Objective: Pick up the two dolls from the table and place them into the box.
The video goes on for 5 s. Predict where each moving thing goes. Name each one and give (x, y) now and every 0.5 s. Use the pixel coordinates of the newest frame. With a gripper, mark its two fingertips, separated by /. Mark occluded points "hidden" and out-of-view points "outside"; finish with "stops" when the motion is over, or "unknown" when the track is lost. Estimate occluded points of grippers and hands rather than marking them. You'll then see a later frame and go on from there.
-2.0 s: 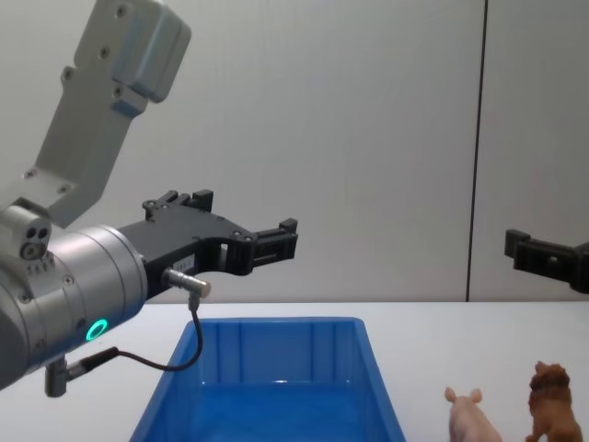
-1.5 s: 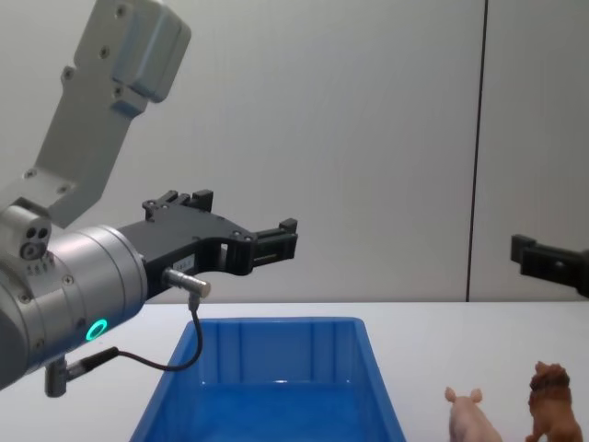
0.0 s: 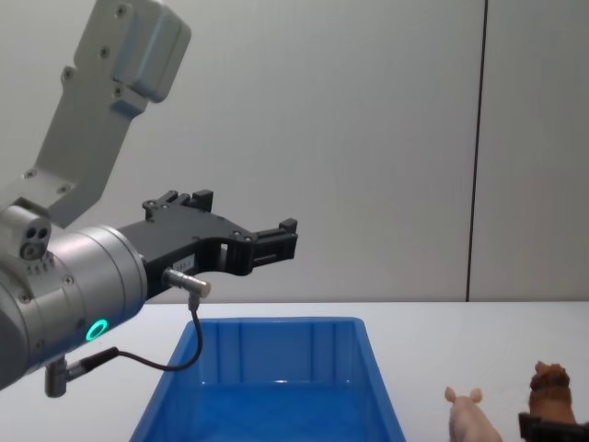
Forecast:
brown toy lion: (554, 409) (552, 397) (550, 384) (515, 334) (457, 257) (373, 311) (283, 398) (269, 400) (261, 401) stops
right gripper: (526, 428)/(587, 413) (535, 419)/(585, 404) (545, 409)/(581, 395) (515, 359)/(546, 346) (459, 283)/(490, 270) (381, 286)/(420, 272) (297, 308)/(347, 294) (336, 310)/(400, 291) (381, 325)/(455, 305) (408, 377)/(488, 356) (419, 424)/(499, 404)

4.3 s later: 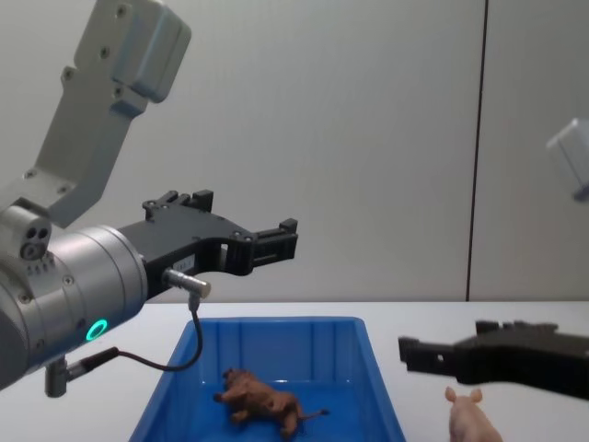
brown toy lion: (261, 401) (261, 401) (261, 401) (261, 401) (261, 401) (261, 401) (258, 399) (252, 401) (248, 404) stops
pink toy pig: (472, 426) (472, 426) (472, 426) (469, 422) (469, 369) (420, 297) (344, 377) (320, 404) (312, 408) stops
left gripper: (205, 201)/(290, 235) (205, 201)/(290, 235) (205, 201)/(290, 235) (205, 201)/(290, 235) (205, 201)/(290, 235) (205, 201)/(290, 235) (205, 201)/(290, 235) (205, 201)/(290, 235) (205, 201)/(290, 235) (203, 202)/(287, 237) (177, 217)/(263, 252)
right gripper: (405, 353)/(483, 331) (413, 413)/(495, 392) (429, 439)/(505, 422) (447, 440)/(494, 430) (452, 389)/(491, 377) (403, 321)/(441, 307) (318, 305)/(362, 291) (310, 306)/(370, 287) (334, 313)/(407, 288) (395, 330)/(467, 301) (417, 336)/(490, 307)

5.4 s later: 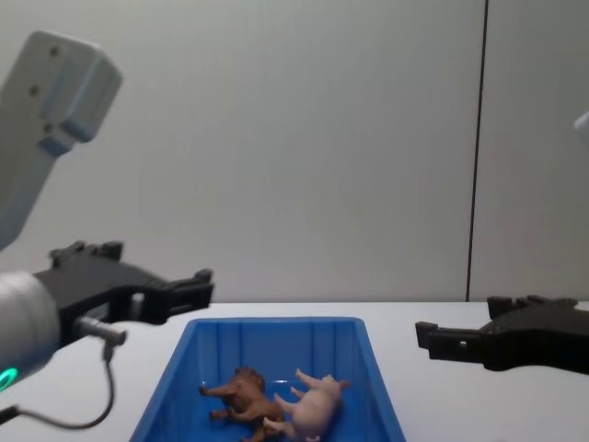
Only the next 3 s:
round blue toy: hidden hidden hidden hidden hidden (63, 440) (121, 337)
left gripper: (114, 251)/(205, 285) (49, 311)/(144, 346) (22, 375)/(117, 410) outside outside (39, 440)/(85, 440) (98, 336)/(145, 349)

